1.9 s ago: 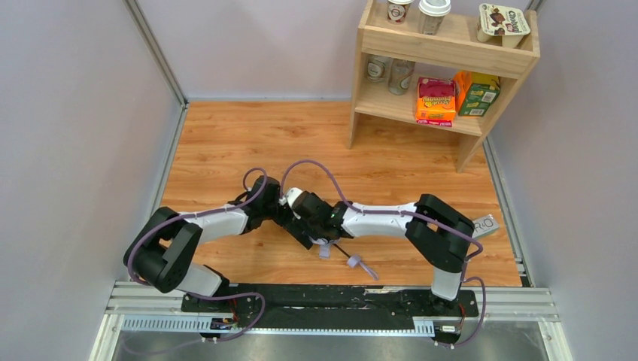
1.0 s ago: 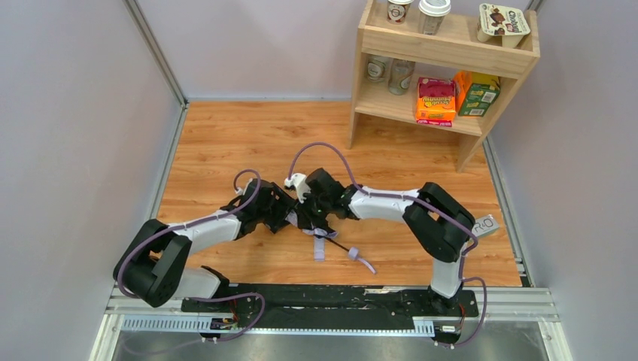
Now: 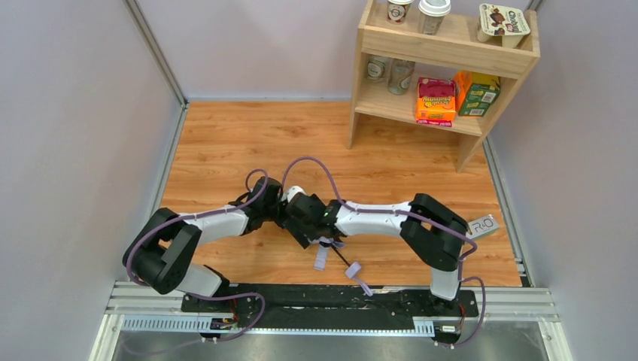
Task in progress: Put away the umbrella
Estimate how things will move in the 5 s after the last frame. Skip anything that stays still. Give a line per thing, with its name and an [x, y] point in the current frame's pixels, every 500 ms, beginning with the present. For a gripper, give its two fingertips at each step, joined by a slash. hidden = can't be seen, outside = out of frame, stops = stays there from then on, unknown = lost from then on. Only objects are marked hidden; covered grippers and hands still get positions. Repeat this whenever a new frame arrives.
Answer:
robot's left gripper: [307, 219]/[307, 219] [293, 230]/[302, 215] [291, 229]/[301, 215] [286, 231]/[296, 215] [302, 218]/[306, 213] [302, 220]/[306, 214] [297, 224]/[304, 215] [288, 230]/[298, 215] [304, 225]/[311, 212] [306, 226]/[308, 220] [304, 234]/[307, 228]
robot's right gripper: [304, 237]/[321, 221] [311, 228]/[316, 222] [305, 227]/[308, 224] [308, 231]/[311, 229] [312, 229]/[315, 227] [303, 238]/[319, 225] [307, 231]/[314, 224] [305, 226]/[310, 222] [304, 227]/[308, 227] [303, 233]/[311, 229] [306, 243]/[316, 231]

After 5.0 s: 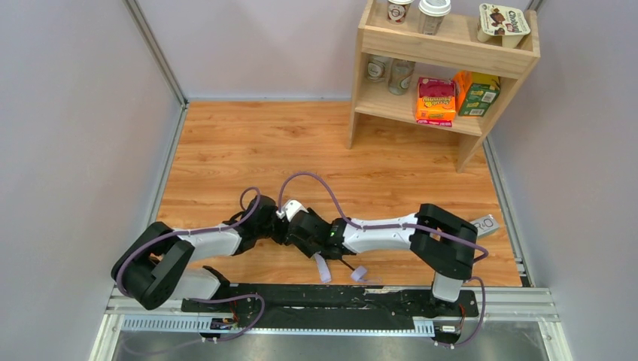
lavender folding umbrella: [317, 239] [320, 238] [326, 233] [325, 232] [325, 234] [322, 237] [322, 237] [324, 235] [323, 219] [321, 198] [321, 192]
robot's left gripper: [304, 234]/[307, 228] [295, 235]/[305, 218] [299, 231]/[310, 217] [306, 227]/[311, 218] [311, 224]/[313, 219] [308, 230]/[311, 224] [298, 234]/[307, 220] [304, 227]/[309, 220] [304, 212]/[307, 207] [304, 177]/[307, 176] [304, 178]/[308, 180]
robot's right gripper: [306, 243]/[316, 231] [311, 232]/[317, 225] [307, 238]/[311, 234] [305, 235]/[309, 233] [306, 239]/[317, 231] [314, 237]/[318, 232] [310, 236]/[315, 229] [310, 238]/[314, 232] [304, 235]/[322, 214] [327, 209]/[348, 195] [327, 192]/[342, 187]

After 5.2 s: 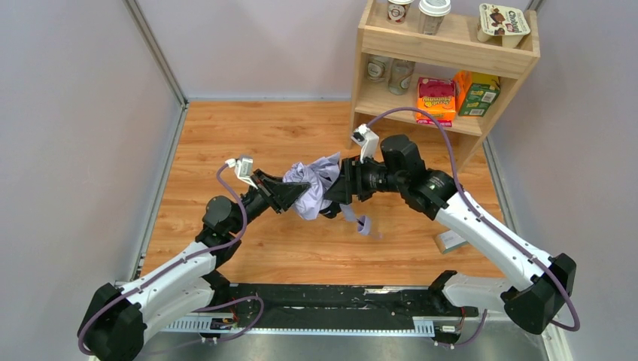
lavender folding umbrella: [321, 189] [320, 194] [323, 199] [322, 176] [321, 152] [323, 144] [326, 143] [326, 142] [329, 142] [333, 143] [337, 145]
robot's left gripper: [305, 179]/[308, 182] [306, 182]/[309, 187] [310, 189]/[313, 196] [311, 165]/[315, 168] [302, 140]/[306, 142] [298, 136]/[299, 134] [303, 139]/[301, 135] [299, 131]/[298, 129] [298, 124]/[296, 125] [310, 134]/[309, 136] [314, 136]/[313, 138]
robot's right gripper: [326, 195]/[338, 190] [353, 190]/[353, 190] [365, 197]/[365, 197] [319, 205]/[319, 205] [318, 210]/[318, 210] [312, 199]/[312, 199] [317, 180]/[318, 180] [344, 230]/[363, 219] [348, 220]/[364, 236] [316, 196]/[317, 225] [319, 180]/[316, 208]

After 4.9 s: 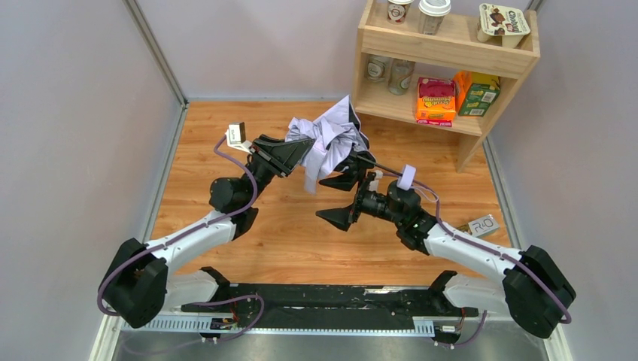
lavender folding umbrella: [337, 146] [340, 145] [341, 145] [338, 150] [336, 166] [337, 189] [338, 204] [337, 226] [333, 246] stops
robot's left gripper: [313, 136]/[312, 138] [316, 134]/[315, 136] [319, 136]/[318, 137] [311, 131]/[309, 130] [307, 164]/[304, 161] [315, 187]/[315, 183] [319, 197]/[320, 193] [322, 219]/[325, 213] [320, 237]/[324, 231] stops
robot's right gripper: [319, 182]/[316, 211] [308, 172]/[303, 200] [305, 176]/[304, 178] [311, 171]/[311, 171] [338, 153]/[338, 153] [326, 154]/[326, 154] [319, 172]/[319, 172] [314, 211]/[314, 211] [324, 232]/[324, 232] [315, 237]/[315, 237] [310, 243]/[310, 243]

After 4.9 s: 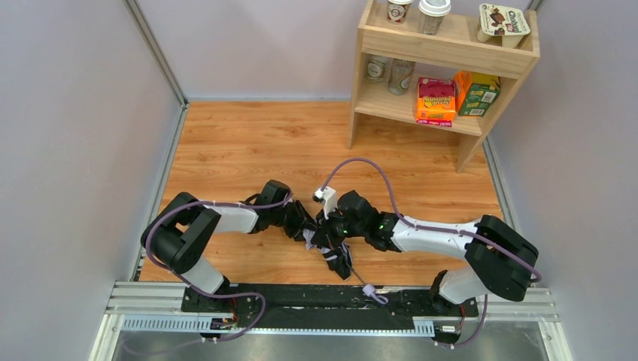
lavender folding umbrella: [334, 250] [332, 249] [329, 247] [327, 246] [325, 246] [317, 232] [296, 184] [318, 207] [321, 210] [337, 208] [345, 204]
robot's left gripper: [318, 235]/[322, 230] [315, 234]/[319, 229] [310, 233]/[315, 227] [306, 233]/[310, 227] [304, 231]/[309, 225] [300, 225]/[304, 219] [280, 162]/[287, 164] [319, 201]/[325, 206] [312, 199]/[317, 202] [331, 193]/[340, 190] [265, 153]/[281, 156]
robot's right gripper: [310, 243]/[310, 243] [308, 240]/[308, 240] [305, 241]/[305, 241] [300, 242]/[300, 242] [300, 250]/[303, 248] [302, 252]/[316, 240] [334, 213]/[358, 201] [352, 216]/[377, 207] [354, 227]/[380, 216] [360, 228]/[387, 219] [383, 210]/[415, 205]

